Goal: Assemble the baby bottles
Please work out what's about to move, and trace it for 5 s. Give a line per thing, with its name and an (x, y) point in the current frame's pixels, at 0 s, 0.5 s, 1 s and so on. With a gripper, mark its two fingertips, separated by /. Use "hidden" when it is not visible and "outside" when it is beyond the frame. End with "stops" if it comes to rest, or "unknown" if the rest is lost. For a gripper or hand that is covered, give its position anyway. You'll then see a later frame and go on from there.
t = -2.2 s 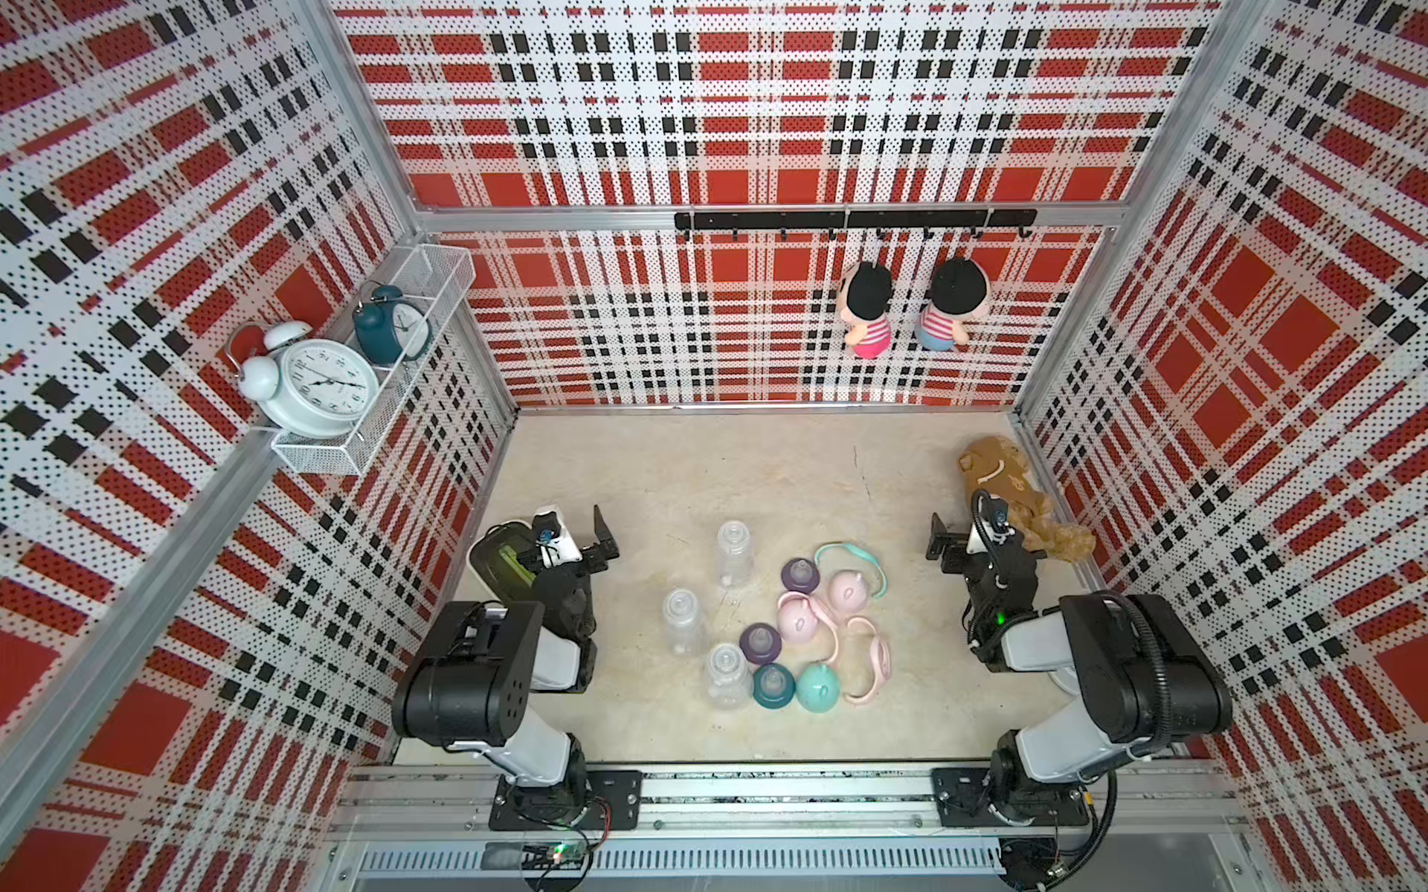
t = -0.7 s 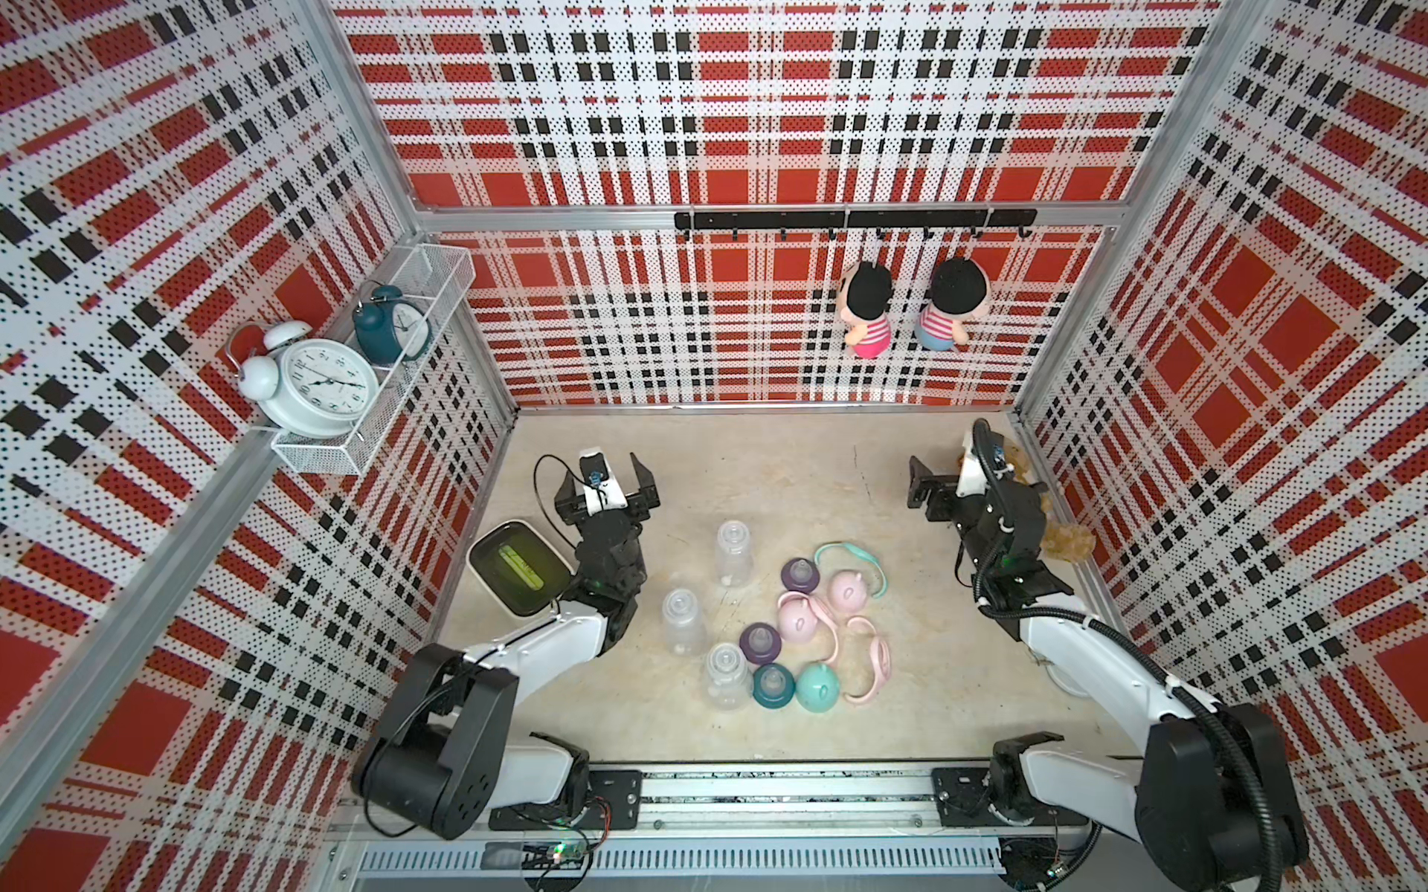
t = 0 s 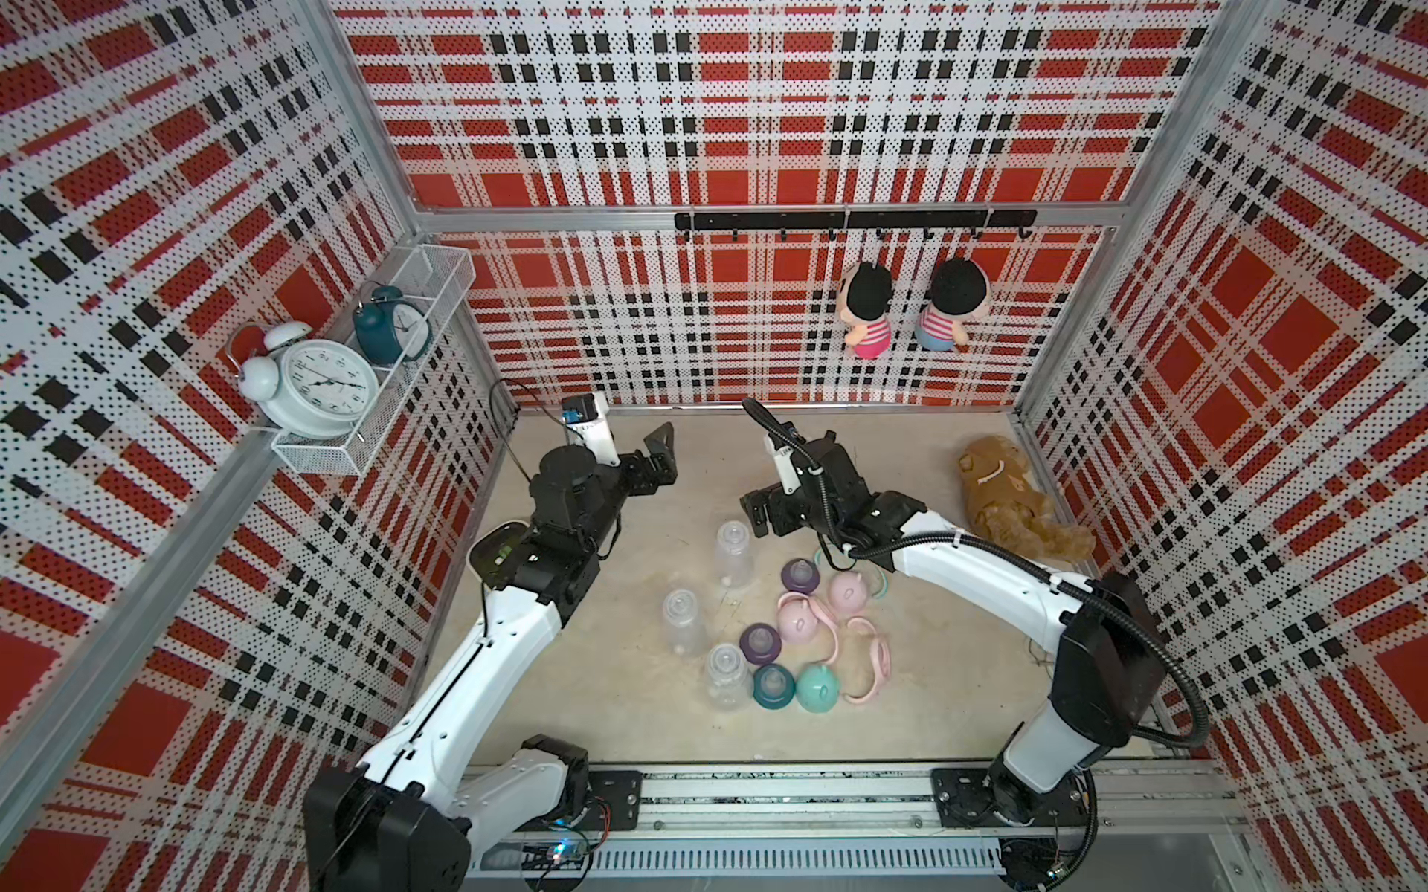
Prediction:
clear baby bottle: (734, 553) (734, 553) (734, 553) (734, 553) (753, 546) (775, 518) (780, 508) (771, 523) (759, 529) (751, 537) (756, 526)
robot's left gripper: (614, 434)/(671, 428) (601, 445)/(652, 437) (608, 448)/(657, 441) (609, 450)/(658, 442) (645, 452)/(697, 450) (691, 472)/(742, 490) (733, 497)/(775, 540) (739, 523)/(777, 573) (745, 512)/(783, 562) (753, 504)/(784, 545) (762, 497)/(790, 537)
robot's right gripper: (744, 500)/(796, 480) (698, 530)/(745, 502) (707, 542)/(750, 516) (716, 549)/(745, 530) (736, 537)/(766, 520) (785, 499)/(816, 486) (779, 483)/(810, 471) (766, 490)/(796, 477) (752, 505)/(781, 489) stops

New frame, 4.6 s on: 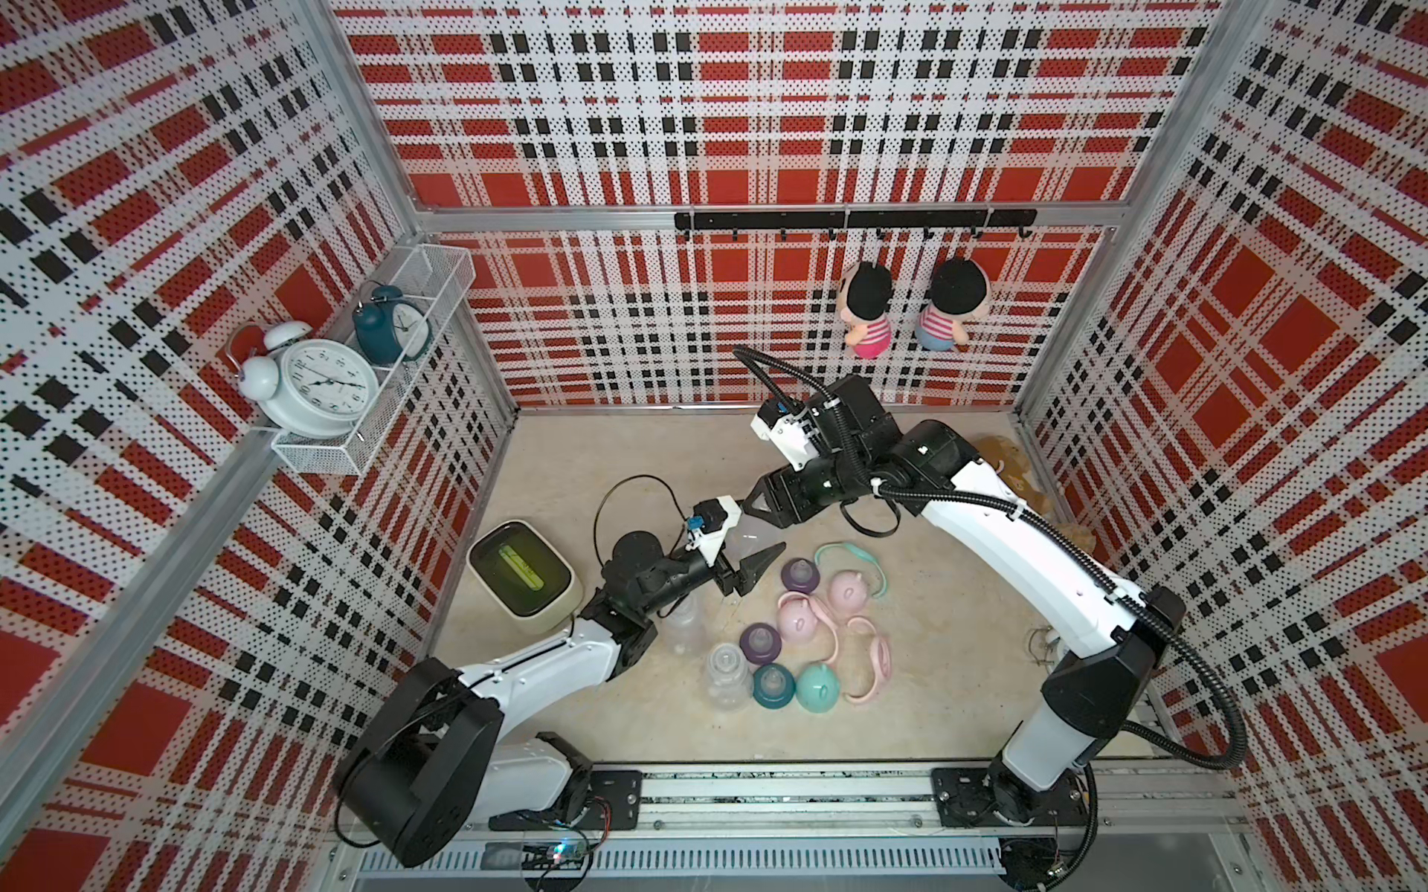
clear baby bottle: (752, 537) (757, 522) (762, 505) (765, 501) (771, 508) stops
pink handle ring: (870, 658) (870, 658) (870, 658) (870, 658) (870, 658) (870, 658) (867, 656) (866, 655) (877, 646) (879, 539) (836, 476)
robot's right gripper: (745, 509)/(773, 492) (744, 498)/(781, 479) (782, 482)/(838, 464) (841, 557)/(896, 556) (844, 638)/(888, 646) (859, 677)/(893, 691) (863, 681)/(886, 695) (875, 690)/(885, 696) (897, 688)/(904, 691) (913, 581)/(921, 583) (889, 487)/(897, 486)

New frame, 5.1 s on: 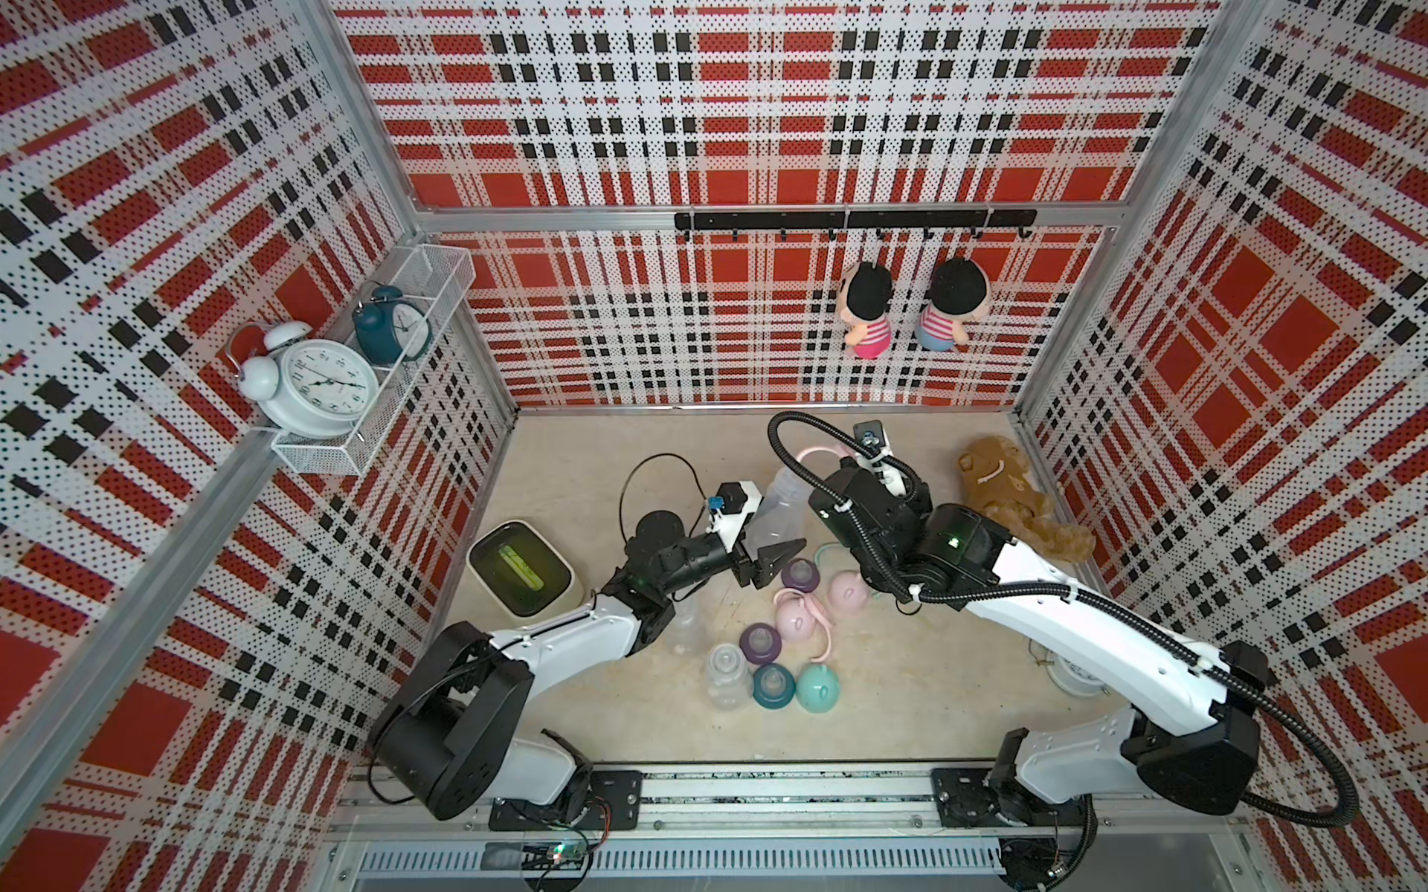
clear baby bottle: (779, 513) (774, 517) (770, 513) (771, 511) (771, 510) (770, 508) (760, 506) (750, 506) (743, 505) stops
pink handle ring: (828, 471) (790, 468) hidden hidden hidden (781, 482) (771, 483) (761, 488) stops
robot's left gripper: (779, 504)/(804, 543) (786, 502)/(809, 542) (783, 498)/(806, 536) (783, 501)/(803, 539) (779, 497)/(801, 534) (775, 497)/(798, 535) (768, 497)/(791, 536) (752, 493)/(778, 533) stops
robot's right gripper: (884, 481)/(892, 480) (853, 466)/(861, 464) (841, 473)/(848, 470) (832, 489)/(838, 486) (814, 508)/(833, 494) (796, 527)/(851, 488) (820, 526)/(886, 494) (835, 587)/(891, 566) (829, 594)/(879, 578) (797, 571)/(838, 558) (785, 580)/(822, 575)

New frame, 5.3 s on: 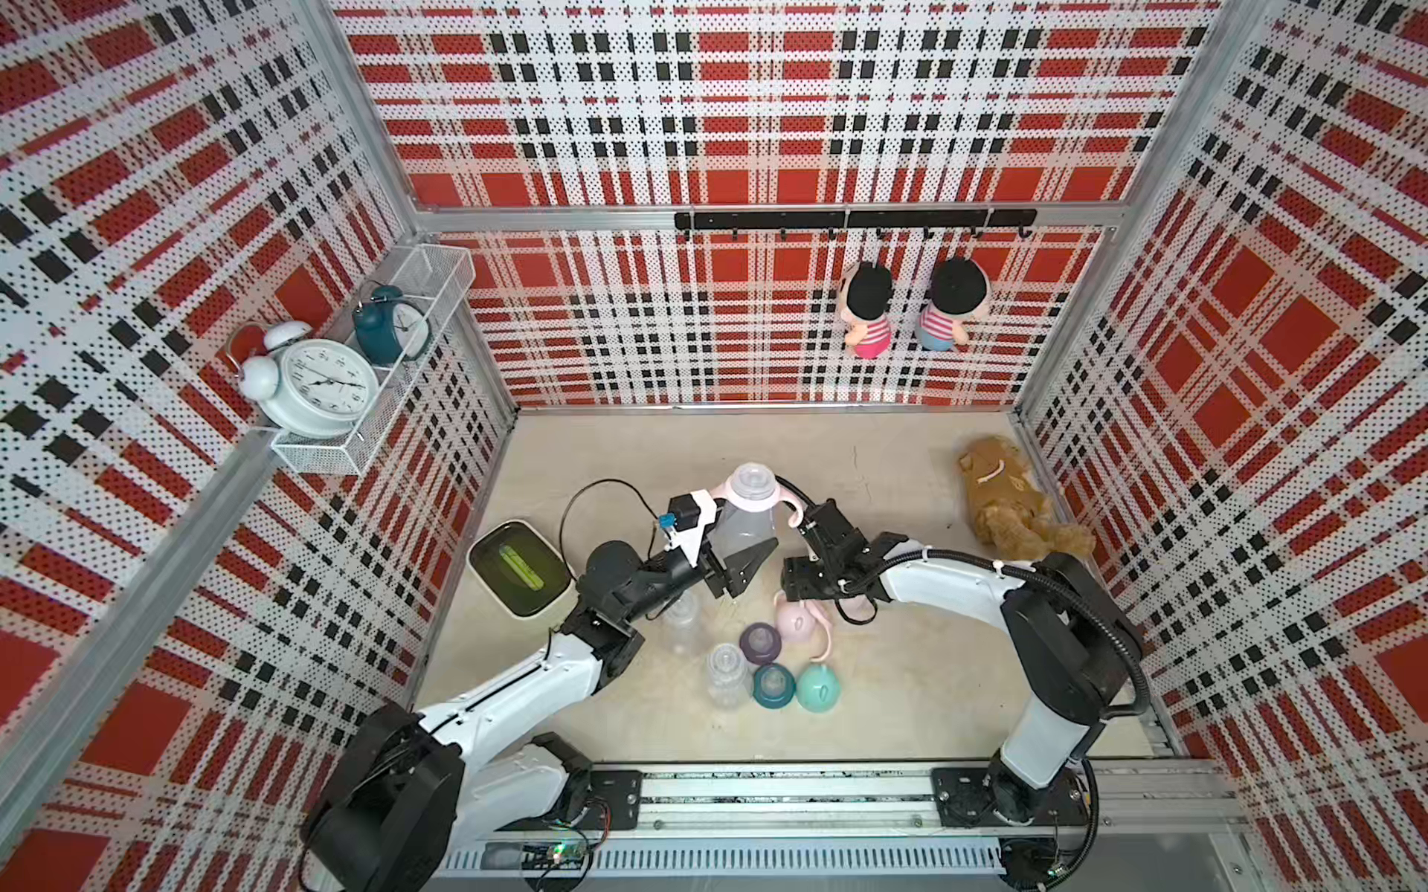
clear baby bottle: (743, 515) (743, 515) (743, 515) (743, 515) (737, 514) (735, 520) (744, 531) (757, 540) (766, 546) stops
pink handle ring: (754, 493) (754, 493) (754, 493) (754, 493) (748, 491) (747, 499) (755, 511) (769, 519) (779, 524) stops
purple nipple collar: (799, 575) (797, 574) (795, 573) (794, 573) hidden (841, 506) (836, 491) (822, 487) (806, 509) (799, 519) (796, 521)
robot's left gripper: (745, 500)/(775, 541) (743, 499)/(775, 540) (743, 500)/(774, 540) (742, 500)/(774, 540) (735, 493)/(766, 533) (739, 505)/(766, 545) (745, 511)/(771, 554) (763, 515)/(788, 560) (772, 522)/(798, 567) stops
robot's right gripper: (784, 582)/(821, 581) (778, 573)/(817, 574) (776, 572)/(817, 568) (781, 573)/(818, 568) (803, 544)/(840, 538) (823, 523)/(863, 516) (827, 489)/(869, 478) (808, 495)/(849, 477) (796, 522)/(836, 501) (791, 536)/(830, 514) (783, 534)/(821, 513)

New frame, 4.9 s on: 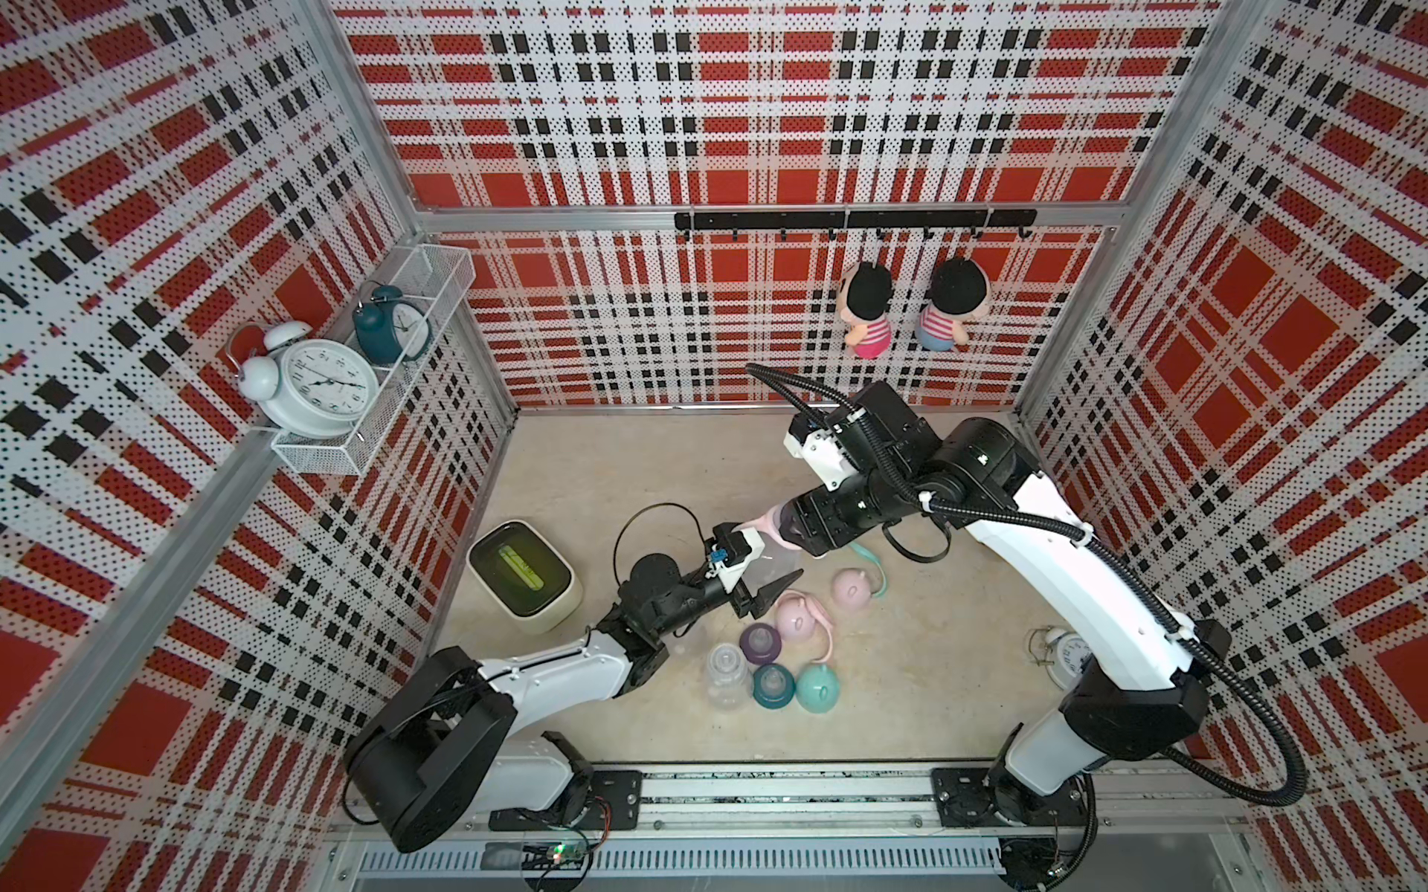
purple nipple collar: (797, 522) (794, 520) (797, 521) (799, 522) (799, 511) (801, 488) stops
robot's left gripper: (773, 526)/(801, 571) (773, 527)/(802, 572) (772, 530)/(801, 575) (774, 531)/(804, 576) (768, 527)/(803, 566) (765, 511)/(804, 547) (768, 507)/(806, 543) (768, 503)/(806, 540) (761, 492)/(795, 532) (775, 507)/(798, 552) (779, 515)/(796, 561)
robot's right gripper: (784, 534)/(822, 513) (781, 531)/(818, 510) (784, 529)/(819, 511) (784, 532)/(820, 517) (783, 516)/(822, 518) (785, 491)/(824, 502) (785, 488)/(828, 498) (773, 500)/(823, 510) (787, 504)/(837, 504) (796, 520)/(841, 494) (782, 517)/(820, 482)

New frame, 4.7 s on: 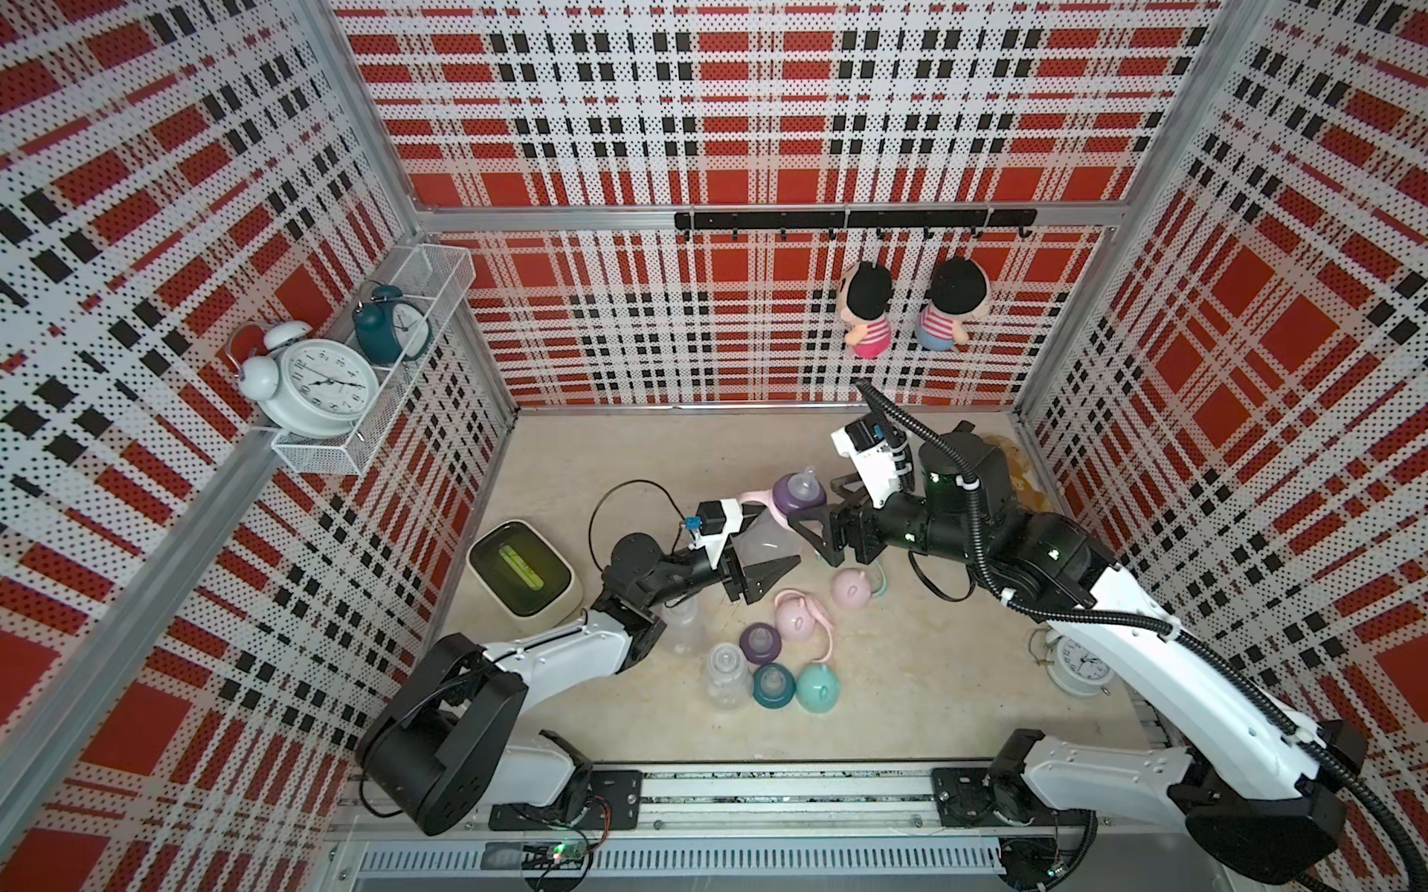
clear baby bottle: (765, 537) (765, 539) (765, 540) (764, 540) (763, 540) (758, 527) (752, 514) (751, 512) (756, 526) stops
pink handle ring: (783, 506) (783, 508) (783, 508) (782, 508) (781, 508) (775, 495) (770, 481) (766, 480) (772, 493) stops
purple nipple collar: (799, 491) (797, 494) (795, 496) (792, 496) (790, 497) (782, 481) (773, 464) (774, 462) (783, 477) stops
robot's left gripper: (777, 511)/(797, 557) (780, 515)/(796, 562) (780, 516)/(797, 563) (780, 517)/(796, 564) (779, 517)/(796, 563) (773, 503)/(799, 544) (762, 497)/(797, 531) (752, 481)/(784, 516) (768, 493)/(789, 538) stops
robot's right gripper: (789, 520)/(830, 488) (780, 516)/(816, 480) (773, 515)/(806, 481) (769, 514)/(802, 480) (770, 509)/(799, 480) (772, 490)/(806, 472) (766, 478)/(812, 480) (776, 486)/(826, 474) (775, 504)/(818, 472) (762, 508)/(800, 474) (763, 495)/(797, 466)

